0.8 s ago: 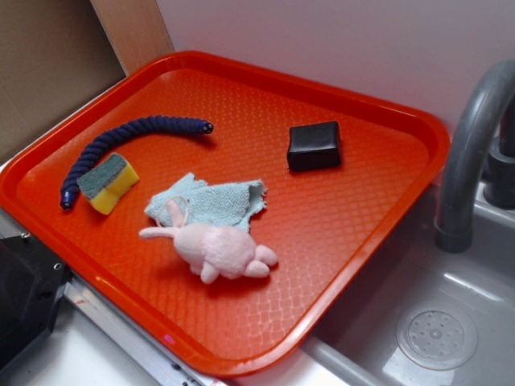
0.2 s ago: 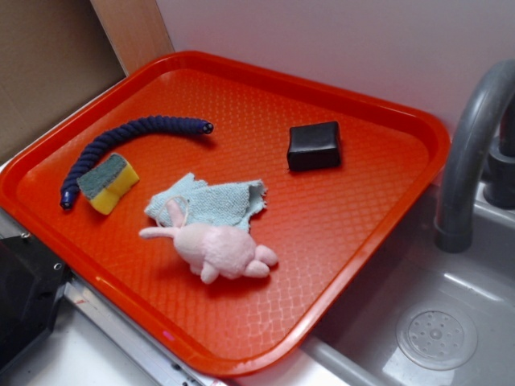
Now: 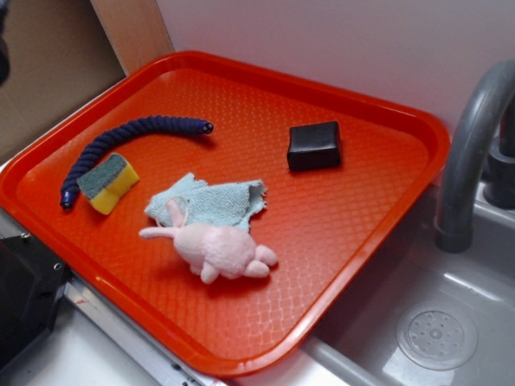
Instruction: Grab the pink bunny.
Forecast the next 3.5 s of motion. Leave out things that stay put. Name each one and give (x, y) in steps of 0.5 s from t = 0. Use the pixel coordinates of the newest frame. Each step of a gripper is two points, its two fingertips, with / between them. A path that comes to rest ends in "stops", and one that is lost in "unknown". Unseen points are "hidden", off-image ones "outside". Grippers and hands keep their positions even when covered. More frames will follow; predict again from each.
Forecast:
pink plush bunny: (214, 248) (214, 248) (214, 248) (214, 248) (213, 250) (210, 251) (192, 233) (138, 99)
robot's right gripper: (9, 32)/(13, 63) (129, 66)/(103, 111) (214, 145)/(156, 195) (247, 216)/(200, 266) (240, 219)/(202, 269) (240, 242)/(207, 286) (222, 217)/(195, 260) (143, 78)/(148, 111)

